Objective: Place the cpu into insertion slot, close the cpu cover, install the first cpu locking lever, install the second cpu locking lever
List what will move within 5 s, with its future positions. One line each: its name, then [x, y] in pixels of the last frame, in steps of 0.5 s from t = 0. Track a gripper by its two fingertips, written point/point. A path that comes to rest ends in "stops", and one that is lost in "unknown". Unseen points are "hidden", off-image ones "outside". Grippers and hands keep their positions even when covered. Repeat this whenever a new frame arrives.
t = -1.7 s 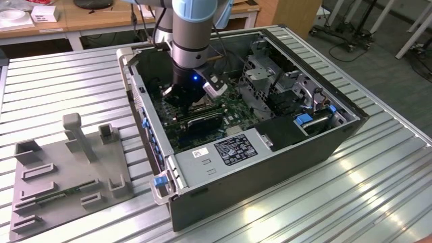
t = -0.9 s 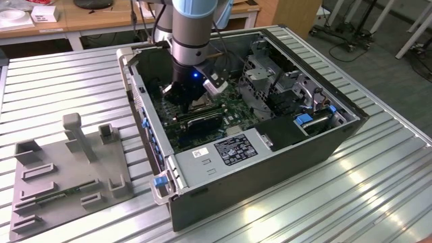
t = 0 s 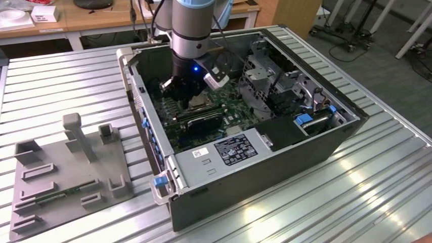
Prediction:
gripper: [186, 108]/[186, 108] [186, 107]/[186, 107] [186, 107]/[186, 107] [188, 106]/[188, 106] [192, 105]/[191, 105] [195, 104]/[195, 104] [200, 103]/[199, 103] [201, 101]/[200, 101] [199, 99]/[199, 99] stops

